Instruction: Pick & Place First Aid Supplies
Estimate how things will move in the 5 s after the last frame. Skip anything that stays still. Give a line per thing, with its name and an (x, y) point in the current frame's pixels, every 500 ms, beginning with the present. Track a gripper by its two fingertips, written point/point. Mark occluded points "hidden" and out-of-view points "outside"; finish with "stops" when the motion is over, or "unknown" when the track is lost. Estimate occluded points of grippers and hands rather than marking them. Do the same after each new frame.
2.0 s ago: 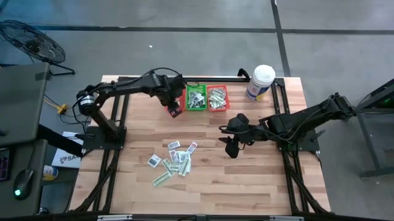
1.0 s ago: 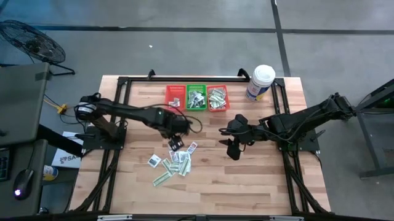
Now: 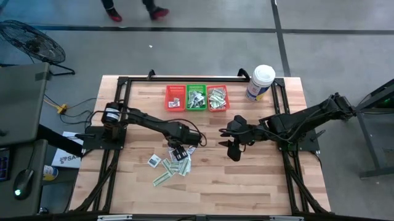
small white wipe packet: hidden (174, 145) hidden hidden hidden (174, 98) (175, 99) hidden hidden hidden hidden
robot's left gripper: (172, 142)/(176, 150) (174, 144)/(175, 147) (172, 144)/(172, 144) (174, 143)/(174, 143) (179, 127)/(179, 127) (182, 102)/(182, 102) (177, 94)/(177, 94) (173, 99)/(174, 99) (173, 99)/(177, 101) (181, 114)/(184, 117) (185, 131)/(188, 135)
robot's right gripper: (219, 143)/(221, 137) (219, 142)/(221, 136) (219, 142)/(221, 136) (219, 142)/(221, 136) (219, 143)/(221, 136) (218, 141)/(220, 134) (218, 135)/(221, 129) (218, 134)/(221, 128) (218, 136)/(221, 130) (218, 138)/(221, 132) (232, 133)/(235, 128)

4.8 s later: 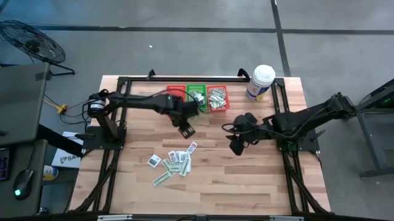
small white wipe packet: (192, 148) hidden hidden (192, 148) hidden hidden hidden hidden hidden hidden (177, 101)
robot's left gripper: (183, 125)/(186, 129) (189, 136)/(194, 143) (188, 140)/(194, 146) (190, 142)/(196, 148) (189, 145)/(194, 152) (190, 148)/(192, 150) (190, 149)/(190, 149) (184, 137)/(184, 138) (179, 111)/(179, 111) (175, 95)/(175, 95) (178, 96)/(178, 96)
robot's right gripper: (226, 137)/(229, 131) (236, 132)/(239, 126) (238, 133)/(240, 127) (238, 133)/(241, 127) (238, 133)/(241, 127) (238, 133)/(241, 127) (238, 133)/(241, 127) (238, 133)/(241, 127) (238, 131)/(241, 125) stops

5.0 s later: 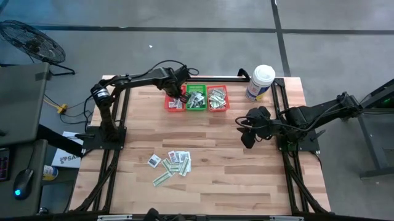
robot's left gripper: (178, 96)/(178, 96) (176, 100)/(179, 102) (171, 93)/(178, 98) (170, 96)/(176, 102) (171, 113)/(176, 121) (171, 146)/(177, 154) (157, 172)/(163, 179) (152, 177)/(158, 184) (154, 179)/(159, 187) (155, 182)/(158, 187) (156, 185)/(157, 186)
robot's right gripper: (238, 129)/(241, 123) (238, 129)/(241, 124) (238, 131)/(241, 126) (238, 133)/(241, 128) (238, 135)/(241, 129) (240, 141)/(243, 134) (241, 142)/(243, 136) stops

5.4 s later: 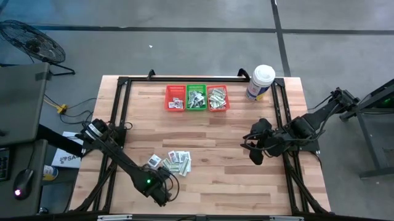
long green-white wrapped bandage: hidden (179, 163) (192, 149) (199, 145) (201, 143) (202, 142) (204, 141) (204, 141) (204, 141) (204, 141) (210, 129)
robot's left gripper: (158, 184)/(158, 184) (174, 168)/(174, 168) (189, 149)/(189, 149) (195, 146)/(195, 146) (198, 145)/(198, 145) (202, 145)/(202, 145) (202, 146)/(202, 146) (202, 146)/(202, 146) (202, 147)/(202, 147) (197, 141)/(202, 150) (176, 127)/(183, 136)
robot's right gripper: (241, 145)/(244, 139) (230, 148)/(231, 140) (215, 149)/(217, 143) (207, 143)/(209, 138) (205, 145)/(207, 139) (205, 139)/(207, 135) (207, 139)/(210, 135) (207, 142)/(208, 138) (207, 141)/(207, 141) (207, 139)/(207, 139) (212, 129)/(212, 129)

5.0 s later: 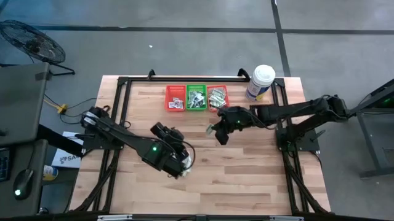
long green-white wrapped bandage: (210, 129) (212, 106) (214, 93) (214, 98) stops
robot's left gripper: (176, 127)/(183, 136) (160, 120)/(168, 128) (149, 111)/(156, 118) (150, 103)/(156, 110) (151, 98)/(157, 105) (152, 97)/(159, 104) (153, 99)/(159, 106) (156, 110)/(160, 117) (153, 127)/(156, 132) (147, 142)/(152, 148) (147, 153)/(153, 160)
robot's right gripper: (212, 129)/(212, 129) (213, 105)/(213, 105) (218, 89)/(218, 89) (217, 95)/(217, 95) (221, 96)/(221, 96) (219, 97)/(221, 96) (219, 91)/(224, 89) (219, 96)/(223, 93) (219, 105)/(223, 101) (218, 115)/(222, 110) (220, 124)/(223, 119)

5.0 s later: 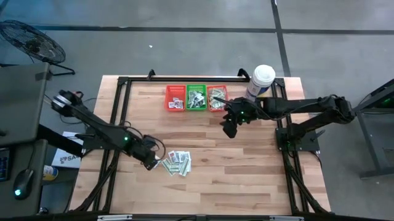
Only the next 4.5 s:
square white packet: (154, 161) hidden hidden hidden hidden hidden (179, 138) (185, 133) (191, 130) (192, 129)
robot's left gripper: (147, 153)/(153, 160) (147, 156)/(154, 162) (148, 158)/(155, 164) (148, 158)/(152, 163) (151, 160)/(153, 161) (157, 159)/(157, 159) (174, 144)/(174, 144) (187, 134)/(187, 134) (192, 129)/(192, 130) (193, 129)/(193, 129)
robot's right gripper: (220, 124)/(223, 119) (223, 128)/(226, 123) (224, 128)/(227, 123) (225, 128)/(227, 122) (225, 131)/(227, 125) (219, 136)/(221, 130) (212, 139)/(214, 133) (201, 138)/(202, 131) (198, 138)/(198, 131) (195, 132)/(196, 125)

